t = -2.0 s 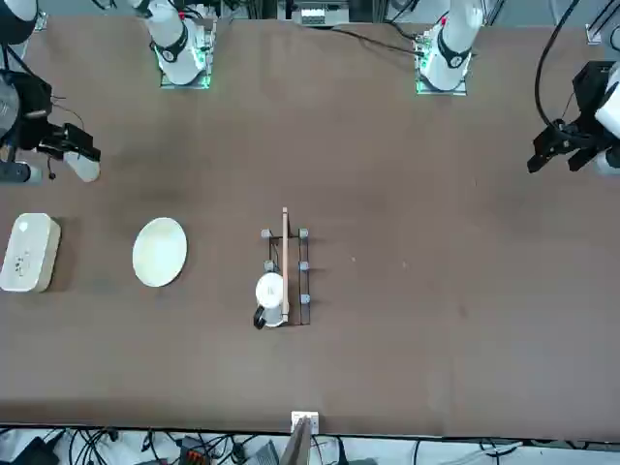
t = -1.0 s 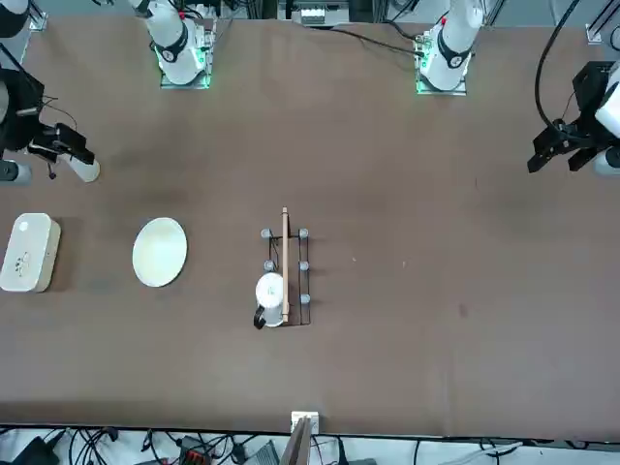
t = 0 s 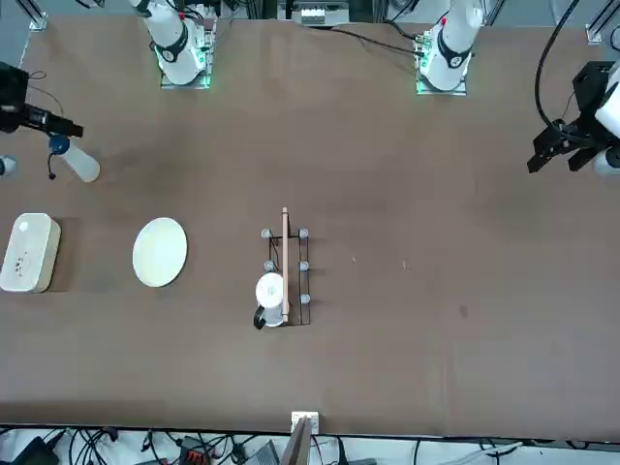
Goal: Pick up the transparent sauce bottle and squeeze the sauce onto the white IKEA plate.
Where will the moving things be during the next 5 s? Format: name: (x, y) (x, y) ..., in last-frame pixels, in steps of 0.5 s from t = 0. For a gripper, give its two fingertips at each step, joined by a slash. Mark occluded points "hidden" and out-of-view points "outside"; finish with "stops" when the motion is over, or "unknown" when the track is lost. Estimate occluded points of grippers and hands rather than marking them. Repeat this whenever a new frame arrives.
left gripper: (82, 136)/(82, 128) (72, 163)/(75, 150) (63, 190)/(68, 173) (59, 200)/(66, 178) (77, 193)/(88, 165) (72, 176)/(89, 146) (60, 171)/(82, 140) (62, 168)/(82, 140) (63, 164)/(81, 139) (61, 160)/(77, 139) (60, 162)/(74, 141)

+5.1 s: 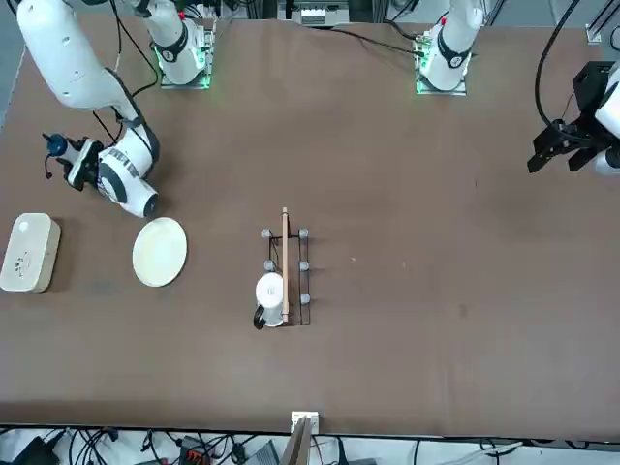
transparent sauce bottle with blue cap: (74, 160) (62, 174) (66, 196) (100, 209) (142, 220) (169, 227) (182, 230) (195, 232) (200, 235) (196, 239) (192, 243)
left gripper: (60, 163)/(74, 142) (48, 179)/(61, 158) (52, 201)/(62, 181) (88, 217)/(94, 197) (134, 231)/(136, 210) (165, 239)/(162, 218) (179, 242)/(175, 221) (193, 245)/(187, 223) (199, 248)/(192, 227) (197, 252)/(189, 231) (194, 257)/(186, 235)

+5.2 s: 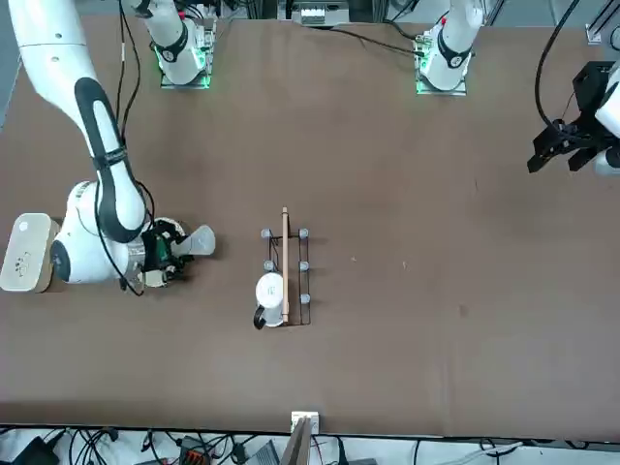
transparent sauce bottle with blue cap: (190, 245) (177, 241) (164, 233) (161, 230) (162, 224) (166, 216) (172, 213) (181, 216) (190, 221) (187, 228) (179, 232)
left gripper: (193, 259)/(185, 237) (181, 254)/(171, 233) (170, 247)/(158, 228) (167, 243)/(154, 224) (168, 237)/(154, 218) (173, 229)/(159, 210) (179, 226)/(165, 207) (186, 229)/(173, 209) (195, 236)/(182, 215) (193, 242)/(180, 220) (184, 247)/(172, 224)

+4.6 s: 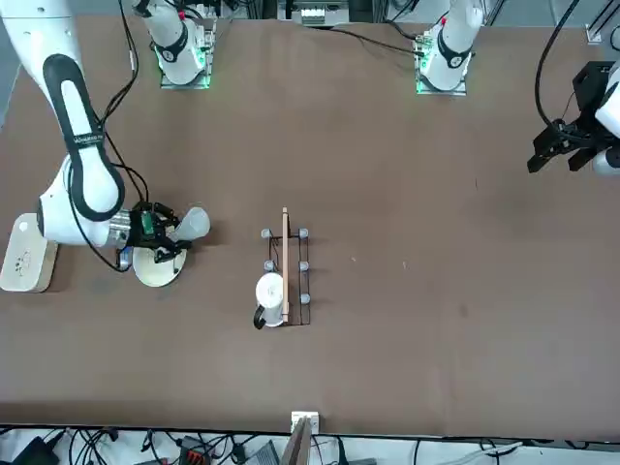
transparent sauce bottle with blue cap: (186, 230) (176, 232) (174, 232) (172, 225) (171, 216) (171, 215) (167, 219) (148, 221) (125, 218) (102, 209) (80, 183)
left gripper: (191, 244)/(179, 222) (181, 248)/(170, 225) (180, 248)/(168, 225) (178, 241)/(164, 218) (176, 233)/(162, 212) (174, 232)/(162, 210) (167, 235)/(161, 210) (145, 234)/(145, 209) (118, 229)/(120, 205) (91, 219)/(97, 195) (69, 191)/(78, 167)

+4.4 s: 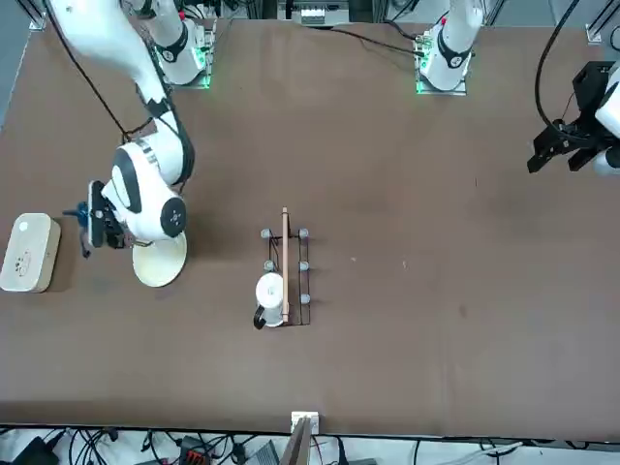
transparent sauce bottle with blue cap: (108, 216) (85, 190) (63, 163) (55, 152) (60, 155) (64, 158) (69, 161) (73, 164) (75, 164) stops
left gripper: (97, 226)/(102, 202) (74, 198)/(83, 174) (52, 170)/(64, 146) (43, 157)/(57, 134) (47, 159)/(62, 138) (52, 162)/(66, 141) (56, 164)/(71, 145) (60, 167)/(75, 147) (61, 170)/(78, 147) (63, 174)/(81, 146) (67, 180)/(86, 151)

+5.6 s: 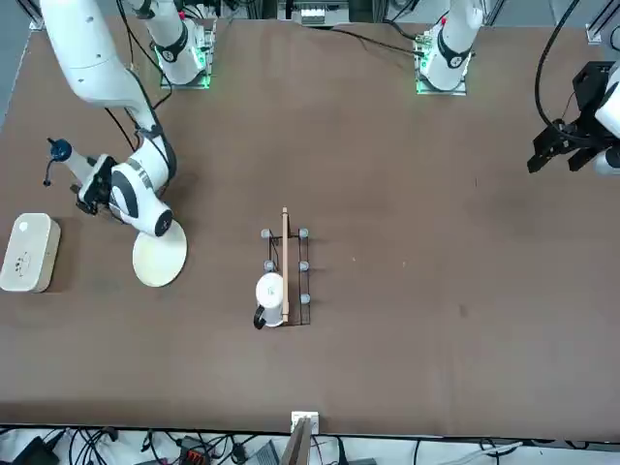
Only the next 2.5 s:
left gripper: (74, 188)/(93, 160) (89, 208)/(105, 179) (95, 232)/(105, 203) (96, 222)/(97, 201) (96, 211)/(88, 198) (97, 203)/(82, 197)

